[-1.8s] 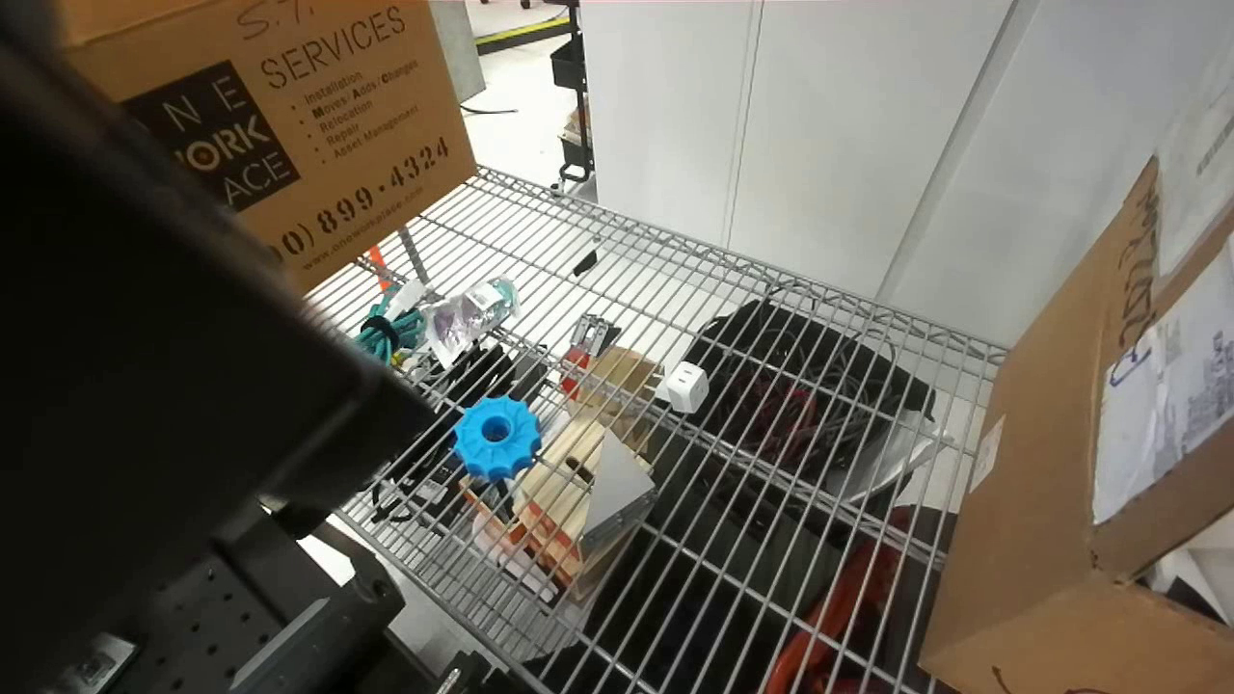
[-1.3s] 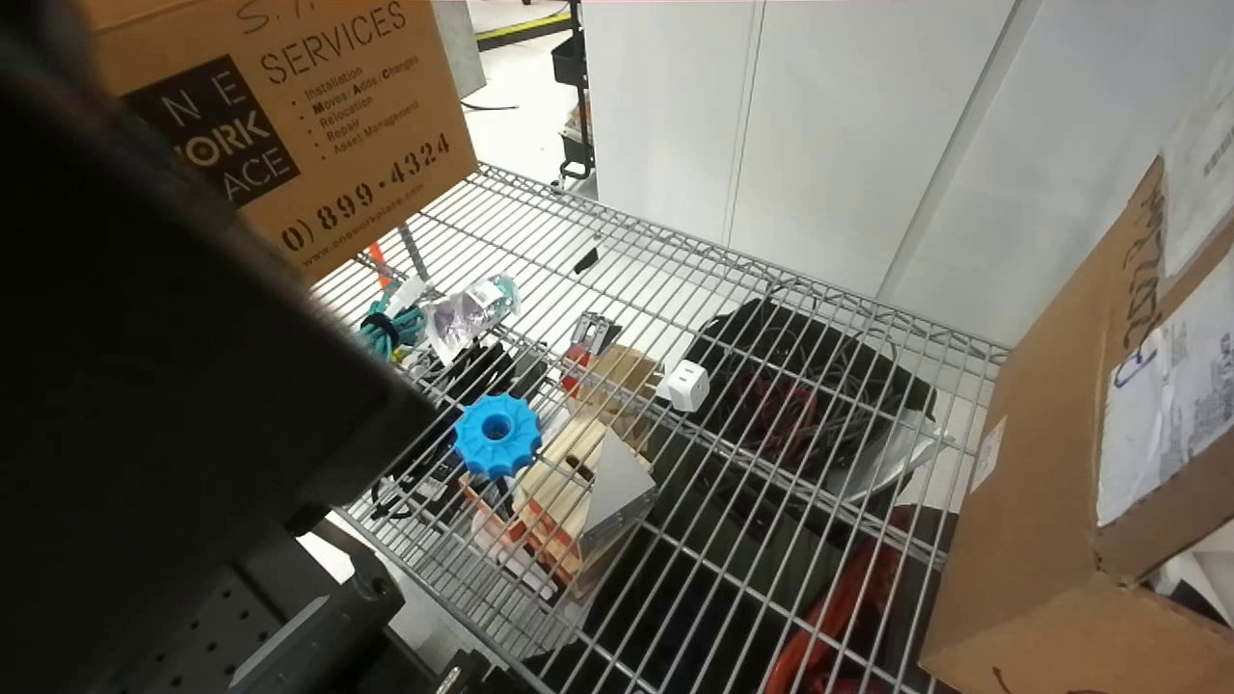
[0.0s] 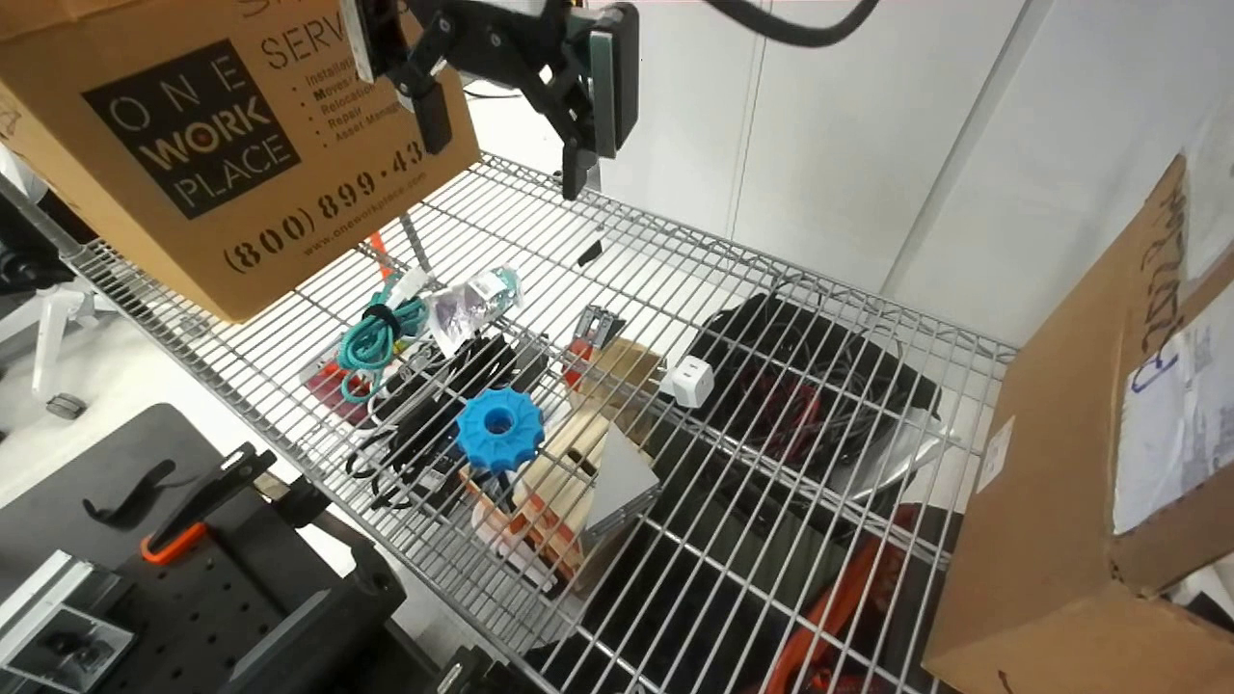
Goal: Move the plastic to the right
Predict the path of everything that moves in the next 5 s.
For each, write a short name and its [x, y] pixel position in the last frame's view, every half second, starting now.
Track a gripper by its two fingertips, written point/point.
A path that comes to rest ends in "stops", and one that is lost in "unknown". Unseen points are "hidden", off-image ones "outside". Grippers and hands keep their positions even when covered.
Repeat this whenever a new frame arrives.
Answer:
gripper: [572, 191]/[447, 150] [580, 190]/[455, 149] [573, 216]/[459, 180] [557, 247]/[462, 217] [531, 242]/[443, 213] [507, 236]/[423, 207] [498, 263]/[422, 232] [503, 271]/[439, 231] [495, 269]/[431, 231] [486, 287]/[434, 242] [477, 314]/[442, 265]

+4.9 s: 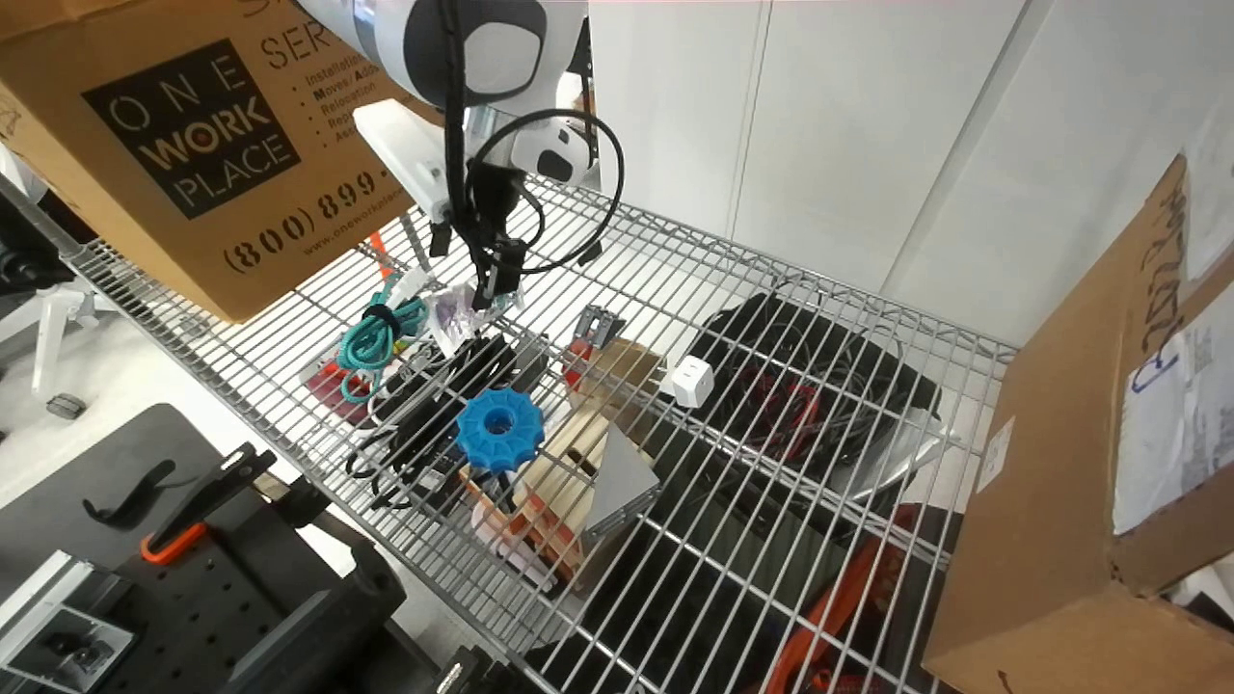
clear plastic bag: [469, 314] [469, 314] [470, 307] [475, 288] [487, 268] [483, 281] [455, 319] [405, 342] [390, 366] [408, 379] [445, 373]
coiled teal cable: [382, 332] [382, 332] [382, 332] [382, 332] [382, 332] [382, 332] [377, 333] [350, 340] stops
gripper: [480, 307]/[440, 259] [477, 322]/[451, 272] [487, 327]/[467, 284] [483, 304]/[472, 283] [489, 282]/[478, 264] [507, 301]/[497, 281] [463, 338]/[455, 316] [406, 358]/[401, 335] [392, 383]/[387, 361] [416, 403]/[401, 385] [476, 368]/[452, 357]

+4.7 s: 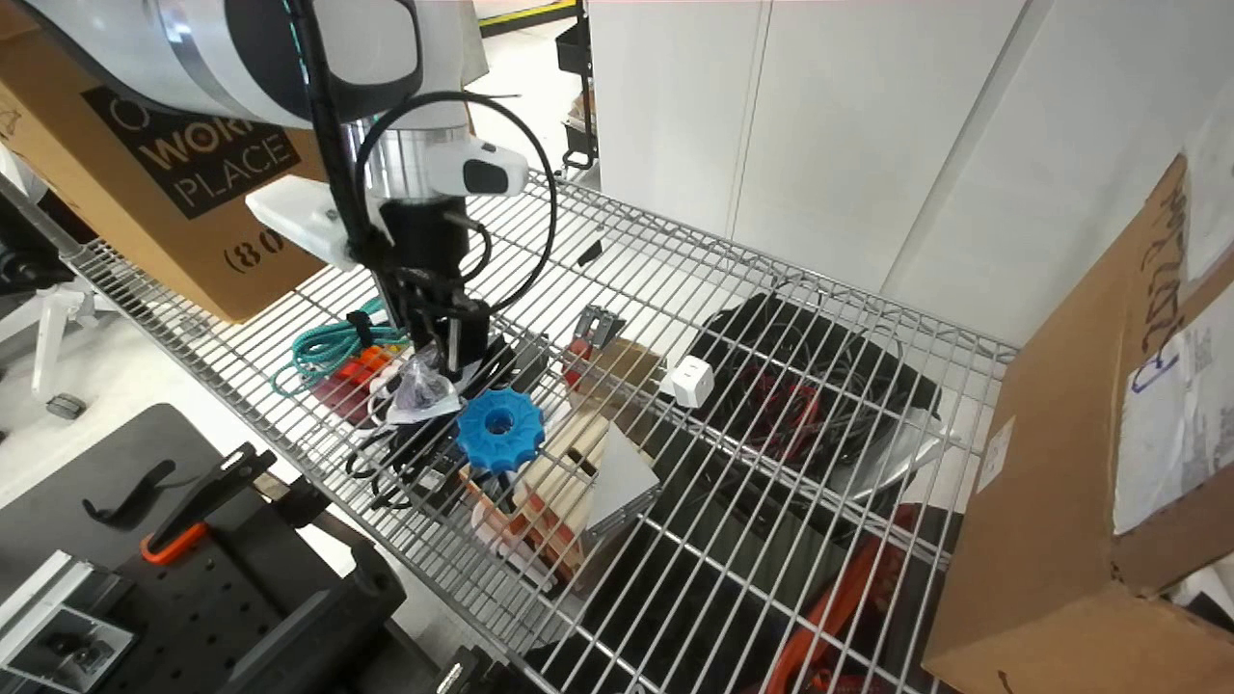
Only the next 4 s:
clear plastic bag: [430, 376] [459, 370] [501, 403] [545, 438] [554, 447] stops
gripper: [453, 384]/[432, 371] [484, 376]/[459, 364] [516, 415]/[491, 400] [568, 446]/[541, 427] [589, 458]/[556, 434] [615, 447]/[542, 400] [594, 406]/[522, 360] [586, 399]/[516, 353] [586, 399]/[516, 353]

